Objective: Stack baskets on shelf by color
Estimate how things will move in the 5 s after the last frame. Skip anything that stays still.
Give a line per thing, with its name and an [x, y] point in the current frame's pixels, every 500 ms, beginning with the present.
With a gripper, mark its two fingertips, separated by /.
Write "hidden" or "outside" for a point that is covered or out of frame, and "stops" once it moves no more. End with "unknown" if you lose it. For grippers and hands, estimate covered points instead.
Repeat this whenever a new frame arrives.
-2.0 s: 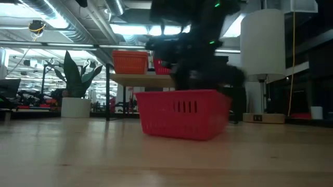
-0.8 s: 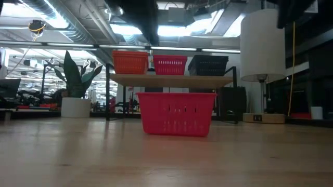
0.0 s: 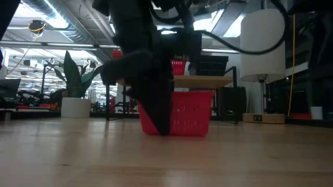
red plastic basket: [175, 113] [174, 22] [179, 8] [166, 36] [170, 45] [170, 49] [170, 52] [170, 57] [170, 62] stops
left gripper: [164, 135]/[164, 131] [166, 26]/[166, 29] outside [166, 37]/[166, 38] [169, 50]/[168, 50] [168, 52]/[168, 51] [167, 53]/[167, 53] [164, 41]/[164, 41] [160, 18]/[160, 21] outside [92, 29]/[74, 37]
right gripper: [310, 76]/[315, 78] [303, 63]/[307, 66] [298, 63]/[303, 65] [297, 63]/[302, 65] [296, 63]/[301, 65] [296, 63]/[301, 65] [296, 63]/[301, 65] [298, 64]/[302, 65] [301, 65]/[305, 66] [275, 28]/[277, 52] [254, 29]/[263, 47]

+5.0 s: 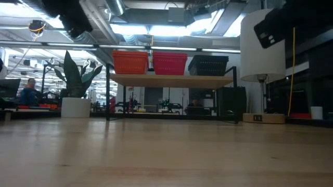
left gripper: [92, 29]/[74, 37] [83, 47]/[65, 63] [86, 53]/[64, 70] stops
right gripper: [254, 29]/[263, 47] [269, 18]/[274, 37] [275, 32]/[280, 52] [278, 42]/[282, 61] [284, 43]/[286, 63] [283, 24]/[280, 43] [285, 22]/[280, 41] stops

